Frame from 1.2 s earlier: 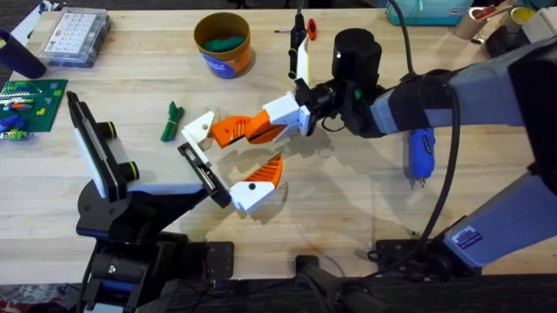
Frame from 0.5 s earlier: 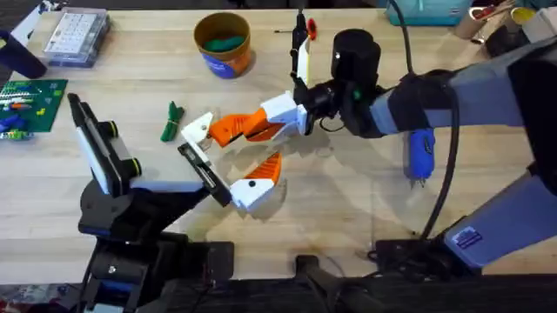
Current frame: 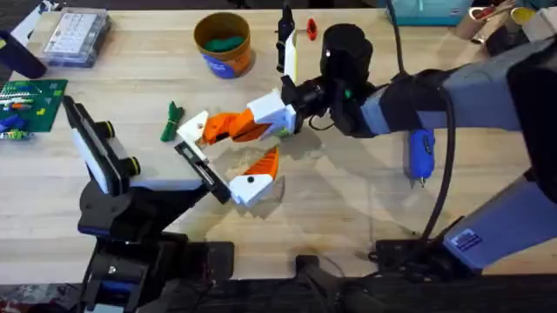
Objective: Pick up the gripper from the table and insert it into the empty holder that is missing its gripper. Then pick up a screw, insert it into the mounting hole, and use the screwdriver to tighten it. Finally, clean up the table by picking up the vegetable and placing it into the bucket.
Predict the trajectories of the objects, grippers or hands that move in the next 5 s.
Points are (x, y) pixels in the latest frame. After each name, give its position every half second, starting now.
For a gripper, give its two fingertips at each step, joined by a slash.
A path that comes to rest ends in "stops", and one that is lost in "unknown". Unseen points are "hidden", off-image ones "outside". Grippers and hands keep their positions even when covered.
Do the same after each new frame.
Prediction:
orange gripper finger: (224, 127) (230, 128) (233, 130) (233, 130) (232, 130) (231, 130) (231, 130) (231, 130) (247, 145) (252, 150) (252, 150)
left gripper: (250, 114)/(278, 145) (254, 115)/(282, 154) (256, 115)/(284, 159) (256, 115)/(284, 160) (255, 115)/(283, 159) (255, 115)/(283, 158) (255, 115)/(283, 158) (256, 115)/(283, 159) (273, 135)/(293, 187) (279, 142)/(296, 197) (279, 143)/(296, 197)
right gripper: (230, 136)/(234, 141) (217, 142)/(223, 145) (211, 146)/(217, 149) (208, 148)/(214, 150) (206, 148)/(212, 150) (205, 148)/(211, 150) (205, 148)/(211, 150) (207, 143)/(214, 149) (221, 115)/(233, 133) (243, 105)/(255, 127) (256, 115)/(263, 133)

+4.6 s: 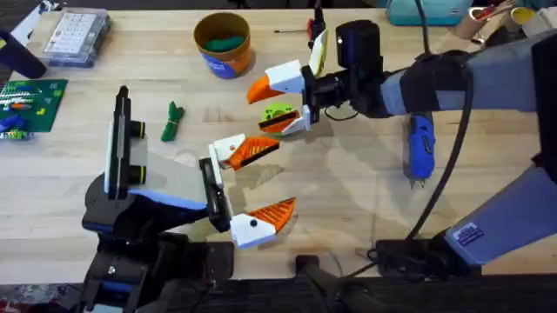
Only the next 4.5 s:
orange gripper finger: (252, 150) (252, 150) (252, 150) (252, 151) (247, 147) (243, 144) (243, 145) (244, 146) (246, 147) (249, 149)
left gripper: (279, 143)/(296, 197) (279, 143)/(296, 197) (279, 143)/(296, 197) (280, 144)/(296, 198) (274, 140)/(293, 190) (269, 137)/(292, 184) (270, 137)/(292, 185) (270, 138)/(293, 186) (272, 140)/(294, 191) (275, 142)/(295, 195)
right gripper: (248, 103)/(259, 127) (257, 118)/(264, 135) (253, 139)/(258, 147) (250, 150)/(254, 155) (237, 151)/(242, 156) (226, 152)/(231, 157) (225, 153)/(230, 157) (225, 152)/(231, 157) (234, 143)/(240, 151) (243, 132)/(248, 145)

